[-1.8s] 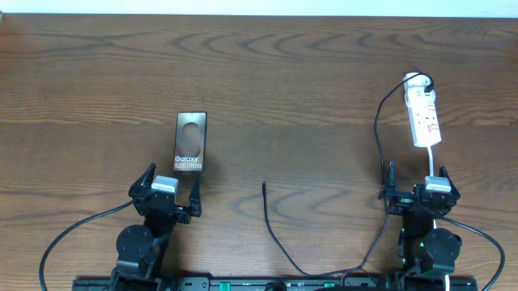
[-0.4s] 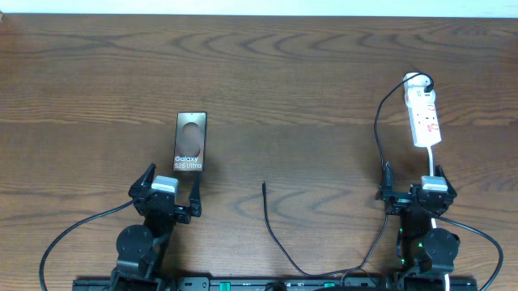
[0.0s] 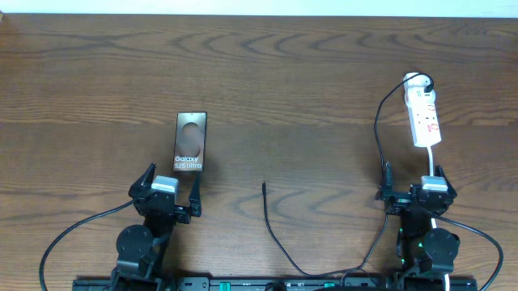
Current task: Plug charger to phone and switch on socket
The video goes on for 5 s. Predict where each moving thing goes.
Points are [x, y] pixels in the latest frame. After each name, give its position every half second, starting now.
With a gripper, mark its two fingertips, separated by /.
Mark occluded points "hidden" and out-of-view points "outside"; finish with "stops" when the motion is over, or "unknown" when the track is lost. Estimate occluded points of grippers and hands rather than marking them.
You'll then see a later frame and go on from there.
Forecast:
robot's left gripper: [156, 167]/[197, 175] [156, 167]/[197, 175] [156, 167]/[197, 175] [156, 167]/[197, 175] [157, 167]/[197, 175] [144, 142]/[189, 149] [154, 115]/[198, 122] [175, 135]/[197, 138] [167, 134]/[207, 141] [172, 140]/[211, 140] [174, 144]/[211, 142]

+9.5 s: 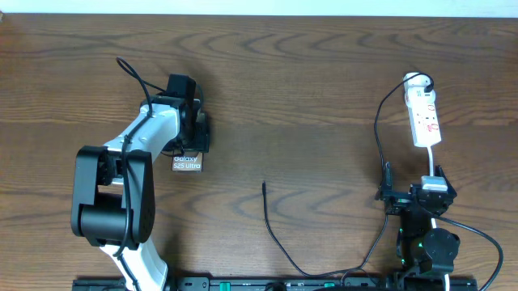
Galaxy smartphone: [189, 141] [189, 141] [189, 141] [189, 141] [186, 128] [187, 117] [216, 110] [221, 109] stops
robot's left gripper: [177, 146]/[202, 147] [177, 146]/[202, 147] [177, 146]/[202, 147] [177, 146]/[202, 147] [176, 143]/[201, 144] [174, 122]/[201, 120] [216, 119]/[230, 97] [237, 121]/[237, 90] stops

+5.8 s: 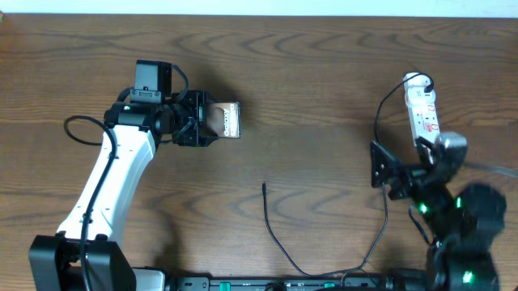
Galaxy smartphone: [211, 120] [207, 124] [203, 132] [209, 138] [217, 142] [221, 144] [226, 146] [227, 146] [228, 147] [241, 135] [261, 109]
robot's left gripper: [215, 132]/[215, 102] [210, 137]/[212, 108] [205, 144]/[207, 115] [202, 149]/[205, 121] [216, 155]/[217, 127] [224, 158]/[225, 129] [227, 159]/[229, 130] [227, 159]/[229, 130] [226, 159]/[229, 130] [222, 158]/[226, 126] [202, 120]/[209, 88]
robot's right gripper: [371, 143]/[412, 139] [319, 114]/[326, 120] [272, 134]/[282, 139] [241, 142]/[257, 141] [228, 137]/[245, 135] [217, 142]/[236, 141] [222, 141]/[232, 141] [224, 142]/[230, 142] [227, 142]/[228, 142] [232, 140]/[232, 140] [273, 108]/[273, 108]

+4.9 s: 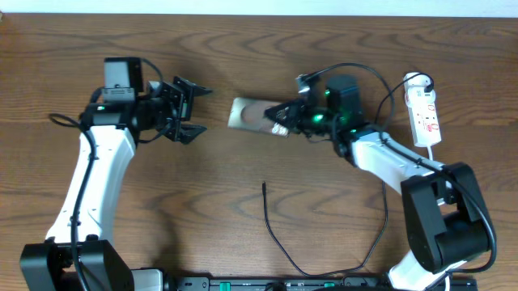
Galaxy smartphone: [260, 116] [260, 69] [232, 57] [233, 58] [230, 62] stops
robot's left gripper: [205, 123]/[211, 91] [186, 67]/[187, 35] [200, 47]/[202, 18] [214, 56]/[220, 33] [222, 56]/[229, 33] [221, 49]/[224, 33] [225, 47]/[228, 34] [225, 45]/[227, 36] [225, 43]/[226, 39] stops
robot's right gripper: [266, 113]/[267, 113] [275, 63]/[275, 64] [243, 60]/[242, 61] [244, 59]/[243, 59] [237, 64]/[237, 65] [238, 63]/[238, 63] [234, 67]/[234, 67] [234, 67]/[234, 67] [234, 66]/[234, 67] [234, 67]/[234, 67] [232, 57]/[222, 86]

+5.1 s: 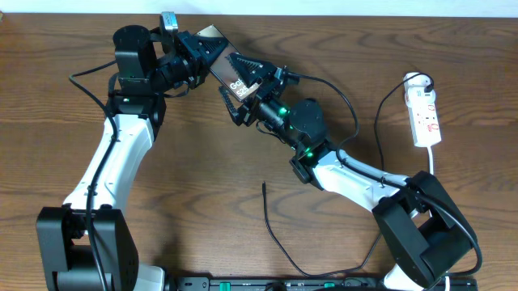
Galaxy smartphone: [227, 63] [199, 57] [138, 74] [141, 82] stops
robot's left gripper: [225, 42]/[226, 40] [188, 37]/[188, 36] [138, 52]/[138, 51] [144, 59]/[144, 59] stops
robot's right gripper: [232, 57]/[222, 86] [233, 56]/[223, 86] [235, 57]/[231, 83] [222, 80]/[248, 103] [255, 153]/[294, 164] [247, 187]/[288, 184] [243, 192]/[281, 190] [245, 193]/[282, 193] [245, 194]/[282, 194] [257, 194]/[270, 194] [260, 195]/[265, 195]

